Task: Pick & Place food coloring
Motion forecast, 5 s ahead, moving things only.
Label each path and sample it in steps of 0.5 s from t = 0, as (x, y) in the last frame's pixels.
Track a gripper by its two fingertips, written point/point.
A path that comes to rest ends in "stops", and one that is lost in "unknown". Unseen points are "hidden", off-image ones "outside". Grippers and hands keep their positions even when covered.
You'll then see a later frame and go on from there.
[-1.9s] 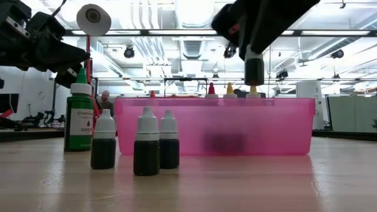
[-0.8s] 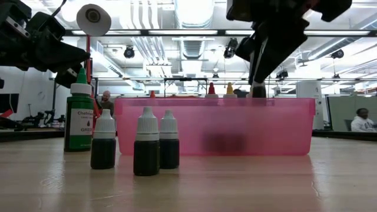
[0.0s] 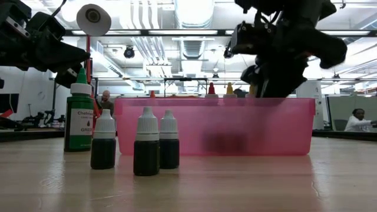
robot's right gripper: (258, 118)/(256, 118) (261, 125)/(259, 125) (261, 125)/(258, 125) (262, 122)/(257, 122) (256, 82)/(252, 85) (257, 83)/(256, 84) (263, 85)/(263, 85) (269, 81)/(269, 81) (280, 78)/(280, 78) (287, 77)/(287, 77) (287, 74)/(287, 74)

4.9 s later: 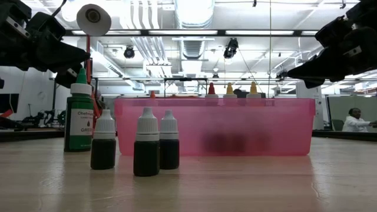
robot's right gripper: (287, 74)/(287, 74) (287, 71)/(287, 71) (289, 69)/(289, 69) (294, 72)/(294, 72) (295, 64)/(295, 64) (297, 51)/(297, 51) stops

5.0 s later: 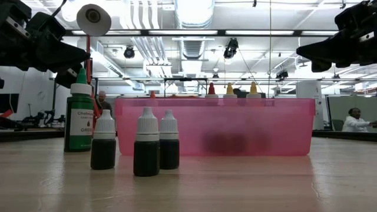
robot's left gripper: (87, 59)/(87, 59) (90, 49)/(90, 49) (100, 36)/(100, 36) (119, 30)/(118, 21) (133, 34)/(133, 28) (143, 49)/(142, 44) (146, 76)/(143, 74) (148, 91)/(147, 90) (153, 97)/(152, 96) (154, 99)/(153, 99) (155, 99)/(153, 98)

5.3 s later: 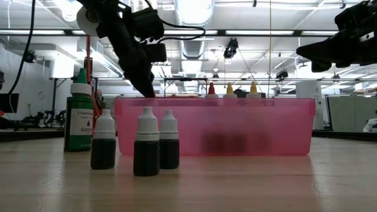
food coloring bottle with orange-red tip: (153, 118) (152, 118) (152, 117) (153, 112) (161, 88) (174, 78) (183, 92) (189, 105) (191, 113) (191, 117) (191, 118)
robot's left gripper: (156, 99)/(154, 98) (159, 103)/(158, 102) (157, 103)/(157, 103) (153, 101)/(152, 101) (165, 73)/(164, 71) (179, 64)/(178, 61) (188, 79)/(187, 77) (195, 86)/(194, 84) (196, 93)/(195, 92) (195, 98)/(194, 97) (195, 99)/(194, 98)

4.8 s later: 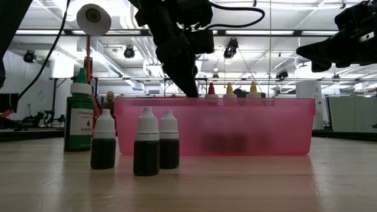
green food coloring bottle: (80, 111) (80, 111) (80, 111) (80, 111) (80, 111) (80, 111) (80, 111) (80, 111) (80, 111) (80, 111) (86, 102)
robot's left gripper: (195, 98)/(195, 98) (195, 97)/(194, 96) (188, 83)/(186, 81) (158, 66)/(155, 60) (110, 55)/(103, 46) (86, 57)/(72, 47) (87, 77)/(72, 70) (92, 82)/(78, 76) (96, 89)/(82, 84) (97, 91)/(85, 86) (98, 84)/(91, 81)

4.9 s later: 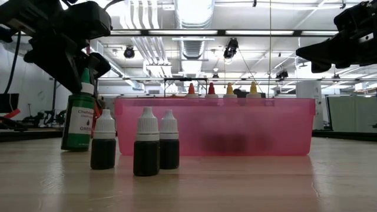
green food coloring bottle: (80, 110) (110, 72) (127, 69) (147, 83) (161, 98) (168, 110) (169, 115) stops
robot's left gripper: (95, 88)/(88, 85) (119, 56)/(114, 53) (133, 54)/(129, 51) (153, 64)/(151, 63) (169, 83)/(168, 82) (174, 94)/(172, 94) (175, 96)/(174, 96) (175, 96)/(174, 96) (174, 87)/(173, 86) (167, 63)/(164, 60) (134, 40)/(124, 33)

